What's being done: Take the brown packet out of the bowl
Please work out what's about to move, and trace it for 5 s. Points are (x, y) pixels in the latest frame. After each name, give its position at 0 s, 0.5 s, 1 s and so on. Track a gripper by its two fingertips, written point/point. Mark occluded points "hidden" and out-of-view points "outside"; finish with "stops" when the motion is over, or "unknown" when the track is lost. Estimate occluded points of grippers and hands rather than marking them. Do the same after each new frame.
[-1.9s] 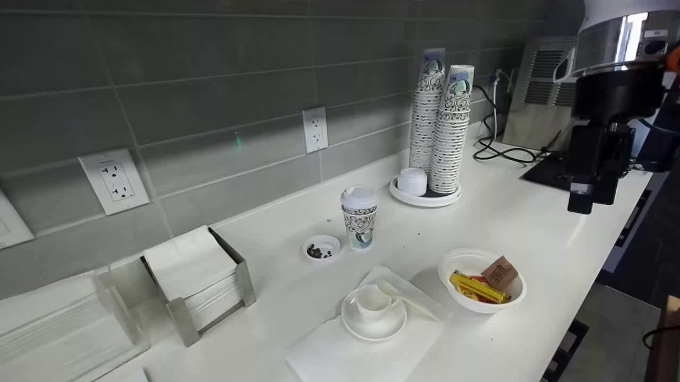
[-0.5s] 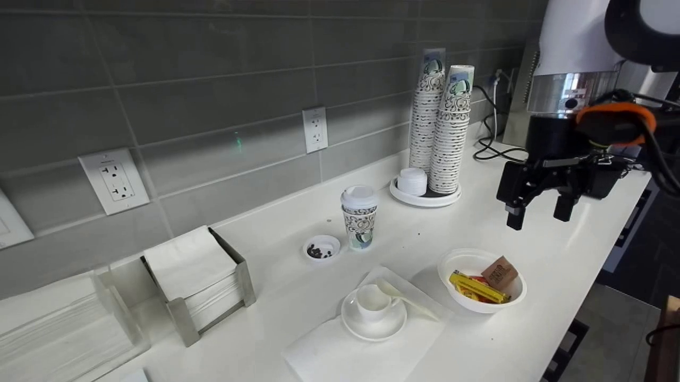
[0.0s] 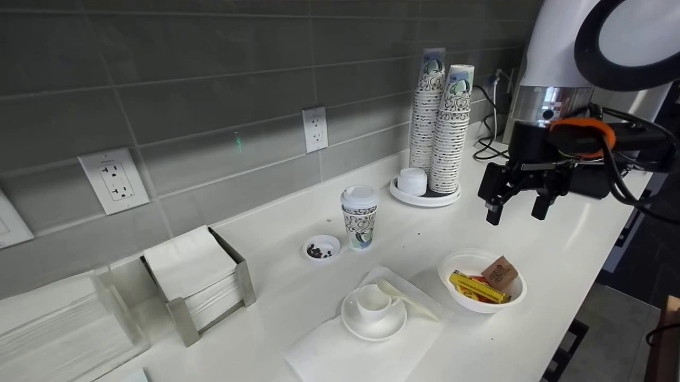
gripper: (536, 218)/(493, 223) (532, 218)/(490, 223) (519, 233)/(482, 240) (526, 249)/(489, 256) (524, 261)/(499, 266) (521, 266)/(504, 269) (519, 268)/(505, 270) stops

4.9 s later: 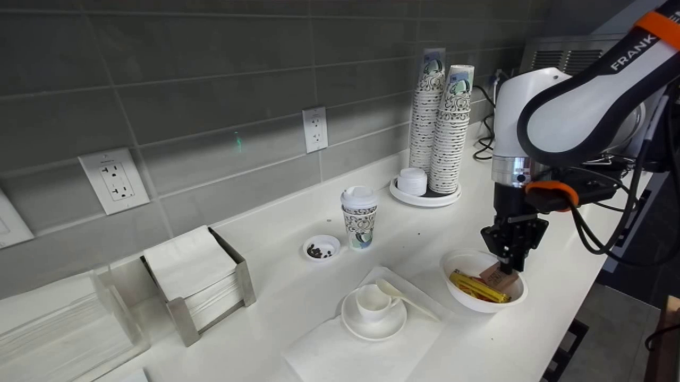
brown packet: (498, 278) (497, 275) (497, 275) (496, 276) (496, 276) (495, 264) (493, 247) (490, 230) (461, 216) (460, 234) (459, 246)
gripper: (517, 271)/(506, 274) (514, 262)/(503, 266) (514, 265)/(505, 268) (515, 267)/(507, 271) (512, 271)/(508, 272) (510, 271)/(510, 271) (505, 258)/(504, 259) (502, 226)/(501, 226) (471, 215)/(470, 215) (469, 233)/(469, 233) (480, 256)/(471, 252)

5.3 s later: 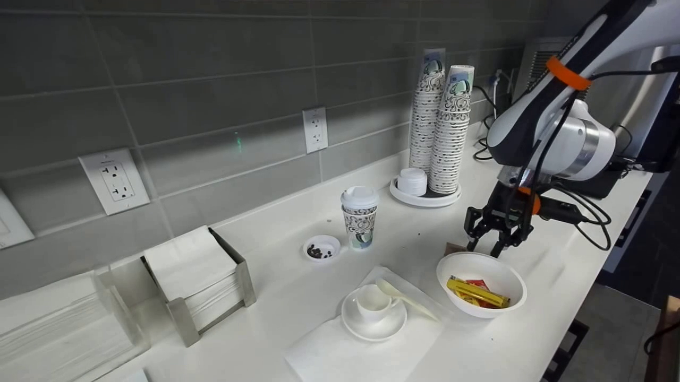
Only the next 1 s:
gripper: (494, 258)/(471, 252) (517, 239)/(482, 239) (525, 186)/(491, 192)

